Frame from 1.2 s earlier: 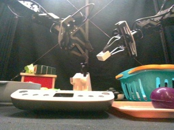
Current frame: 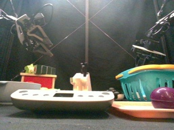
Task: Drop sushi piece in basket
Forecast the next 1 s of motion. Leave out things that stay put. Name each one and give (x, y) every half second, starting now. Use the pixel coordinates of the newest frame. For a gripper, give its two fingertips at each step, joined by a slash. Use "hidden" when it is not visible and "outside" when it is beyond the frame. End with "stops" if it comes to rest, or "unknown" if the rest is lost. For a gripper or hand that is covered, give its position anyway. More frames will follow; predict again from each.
white sushi piece: (139, 76) (138, 82) (137, 89)
robot's right gripper: (137, 67)/(143, 69) (135, 75)/(142, 77) (132, 76)/(143, 79)

